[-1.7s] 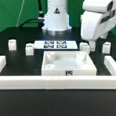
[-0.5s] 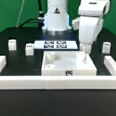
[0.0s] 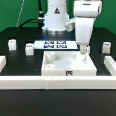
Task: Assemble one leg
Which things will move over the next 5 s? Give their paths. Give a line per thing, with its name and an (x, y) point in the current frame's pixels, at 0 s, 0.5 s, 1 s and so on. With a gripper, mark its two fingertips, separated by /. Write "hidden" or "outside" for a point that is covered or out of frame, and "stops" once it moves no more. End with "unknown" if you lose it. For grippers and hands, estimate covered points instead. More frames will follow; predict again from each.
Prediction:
white square tabletop: (68, 64) (68, 64) (68, 64) (68, 64) (66, 64) (65, 64) (75, 65) (85, 66) (86, 66) (87, 66) (87, 66)
gripper: (84, 53)/(85, 47) (82, 54)/(80, 49) (71, 56)/(70, 51) (69, 61)/(68, 55) (69, 58)/(69, 57) (69, 58)/(69, 57) (78, 58)/(77, 57) (84, 60)/(83, 59) (85, 60)/(85, 59) (86, 63)/(84, 57) (86, 64)/(84, 56)

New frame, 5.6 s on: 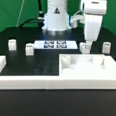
gripper: (88, 50)/(86, 44) (85, 50)/(89, 45) (83, 47)/(97, 44) (90, 45)/(108, 45) (97, 45)/(113, 46) (96, 45)/(112, 46) (95, 43)/(111, 45) (95, 40)/(111, 42) (101, 40)/outside (99, 44)/(115, 46) (99, 46)/(112, 47)

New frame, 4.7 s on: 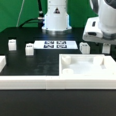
white table leg with tags: (106, 48) (105, 47) (105, 47) (104, 44) (103, 38) (102, 32) (108, 31) (114, 29) (111, 31) (107, 34) (103, 36)
gripper: (99, 46)/(114, 47) (102, 46)/(109, 47) (102, 46)/(109, 47) (98, 35)/(105, 36) (99, 31)/(107, 31) (96, 32)/(103, 32) (104, 29)/(112, 29) (113, 26)/outside (110, 28)/outside (100, 33)/(108, 32) (98, 34)/(106, 34)

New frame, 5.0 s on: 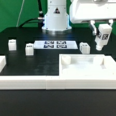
white square tabletop: (87, 66) (87, 66) (87, 66) (87, 66) (87, 66) (87, 66) (87, 66) (87, 66) (87, 66) (86, 66) (83, 66)
white table leg with tags: (103, 36) (99, 44) (94, 51) (98, 48) (113, 47) (111, 48) (111, 52) (110, 55) (110, 56) (109, 58) (107, 59)
gripper: (98, 34)/(106, 34) (92, 44)/(100, 44) (89, 49)/(97, 49) (92, 46)/(101, 46) (108, 44)/outside (106, 46)/(115, 45) (106, 50)/(115, 50) (105, 52)/(114, 52) (105, 53)/(114, 52) (105, 55)/(114, 55) (97, 57)/(106, 56)

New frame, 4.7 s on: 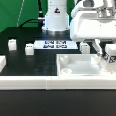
white square tabletop: (85, 66) (82, 66) (78, 66) (78, 66) (78, 66) (78, 66) (78, 66) (79, 66) (80, 65) (83, 65) (86, 65)
white table leg with tags: (109, 59) (106, 59) (102, 59) (102, 59) (102, 59) (102, 59) (102, 59) (102, 59) (102, 59) (103, 58) (106, 58)
gripper: (103, 56)/(113, 56) (96, 57)/(106, 56) (92, 58)/(109, 57) (90, 58)/(111, 57) (91, 47)/(113, 46) (92, 51)/(114, 48) (93, 52)/(115, 48) (97, 54)/(112, 51) (99, 53)/(109, 52) (98, 53)/(109, 53) (103, 52)/(113, 54)

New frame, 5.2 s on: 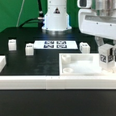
white table leg with tags: (107, 58) (108, 59) (109, 59) stops
gripper: (104, 52)/(112, 54) (107, 51)/(113, 55) (100, 50)/outside (98, 54)/outside (100, 55)/outside (104, 55)/(115, 55) (104, 55)/(114, 56) (107, 54)/(114, 57) (108, 54)/(112, 58) (103, 52)/outside (101, 53)/outside

